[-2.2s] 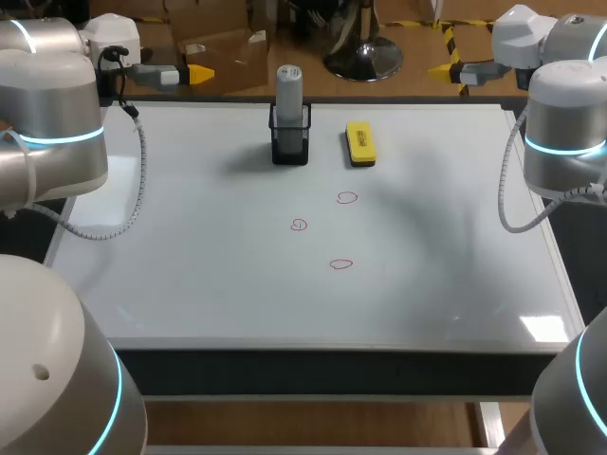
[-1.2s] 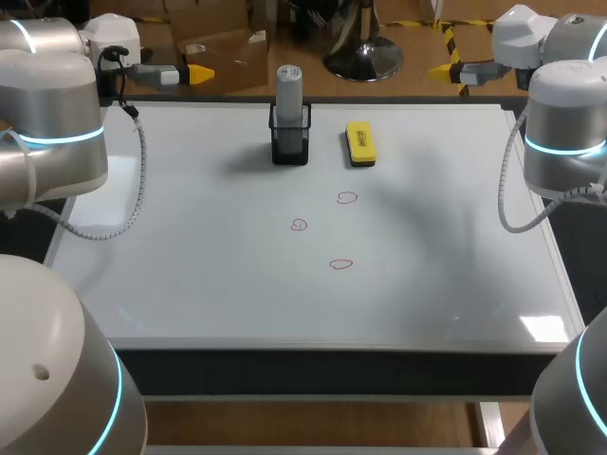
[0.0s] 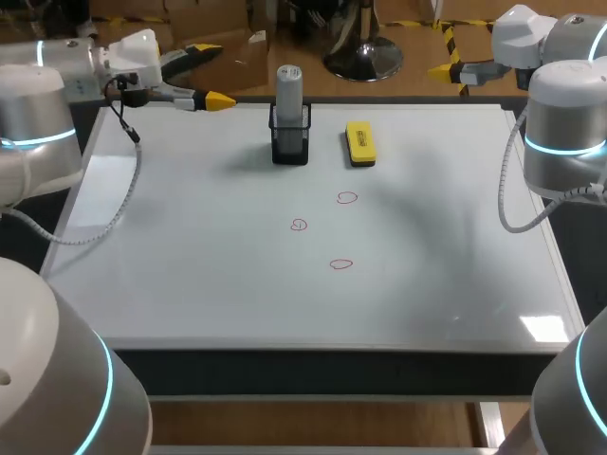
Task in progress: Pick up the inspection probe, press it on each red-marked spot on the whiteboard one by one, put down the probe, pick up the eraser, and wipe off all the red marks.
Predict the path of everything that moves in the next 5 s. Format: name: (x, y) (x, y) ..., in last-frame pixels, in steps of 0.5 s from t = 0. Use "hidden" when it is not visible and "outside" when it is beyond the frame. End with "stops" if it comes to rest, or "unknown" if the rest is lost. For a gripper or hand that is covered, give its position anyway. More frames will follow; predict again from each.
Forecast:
gray cylindrical inspection probe: (289, 109) (289, 109) (289, 109) (289, 109) (289, 108) (288, 105) (288, 100) (287, 82) (282, 61) (255, 56) (215, 73)
robot's left gripper: (228, 72) (250, 79) (276, 82) (292, 84) (300, 85) (298, 89) (298, 78) (299, 60) (293, 37) (267, 30) (225, 48)

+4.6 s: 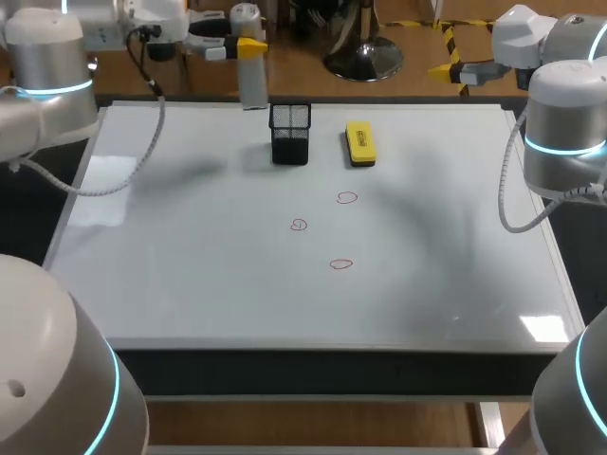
gray cylindrical inspection probe: (249, 56) (207, 77) (186, 95) stops
robot's left gripper: (259, 31) (216, 53) (194, 71) stops
robot's right gripper: (460, 51) (459, 51) (459, 51) (459, 51) (439, 57) (427, 60) (426, 60) (427, 56) (413, 67) (402, 83) (386, 104)

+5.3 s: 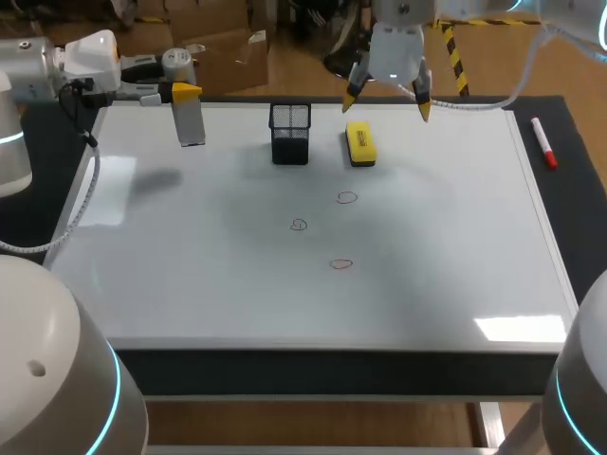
yellow whiteboard eraser: (360, 143) (360, 143) (360, 143) (360, 143) (360, 143) (359, 142) (379, 142) (414, 146) (452, 162) (465, 169) (465, 169)
robot's right gripper: (386, 116) (384, 115) (377, 120) (365, 130) (360, 136) (359, 138) (376, 129) (418, 138) (458, 156) (471, 164) (471, 164)

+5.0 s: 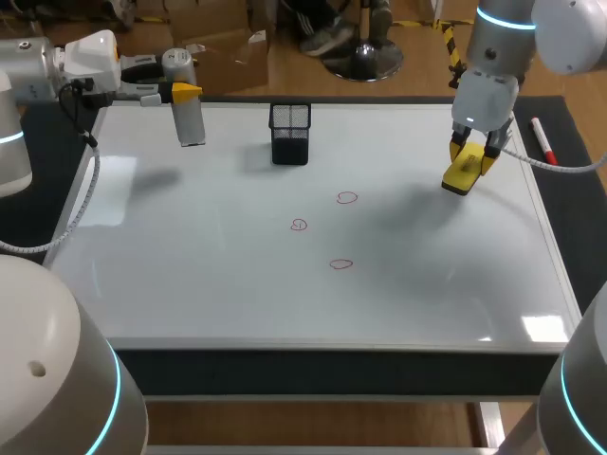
gray cylindrical inspection probe: (184, 97) (184, 97) (195, 104) (227, 131) (261, 164) (281, 178) (291, 181) (298, 183) stops
robot's left gripper: (192, 74) (192, 74) (202, 80) (236, 106) (274, 146) (296, 160) (305, 162) (310, 162) stops

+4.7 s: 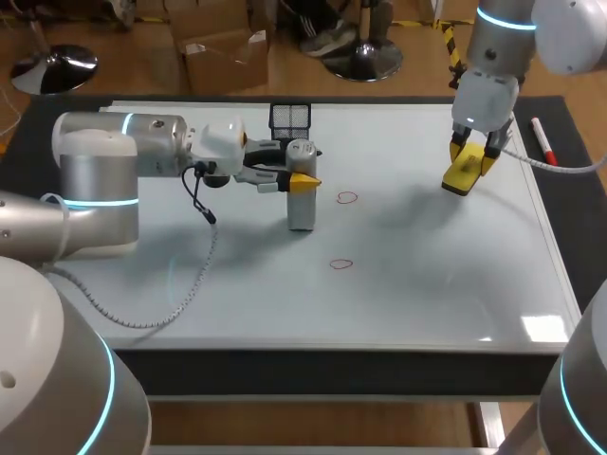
gray cylindrical inspection probe: (302, 185) (302, 185) (286, 182) (244, 196) (200, 210) (155, 226) (145, 227) stops
yellow whiteboard eraser: (465, 169) (465, 169) (465, 169) (465, 169) (465, 169) (465, 169) (465, 169) (407, 177) (350, 185) (306, 195) (286, 208)
robot's left gripper: (313, 164) (313, 164) (296, 160) (254, 172) (207, 187) (160, 200) (150, 201) stops
robot's right gripper: (471, 164) (471, 164) (471, 164) (471, 164) (471, 164) (471, 164) (471, 164) (422, 170) (354, 178) (308, 190) (288, 202)

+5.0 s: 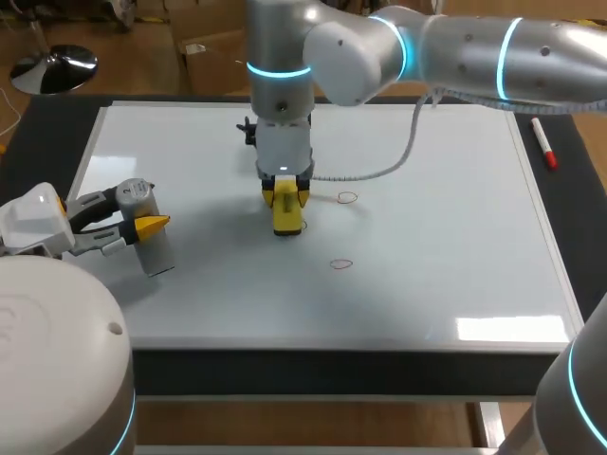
yellow whiteboard eraser: (286, 208) (283, 214) (293, 212) (308, 211) (322, 207) (316, 200) (316, 200) (305, 213) (294, 225) (299, 232) (314, 234)
robot's right gripper: (288, 202) (284, 209) (294, 207) (313, 210) (325, 201) (318, 195) (318, 195) (289, 221) (288, 222) (299, 225) (316, 227)

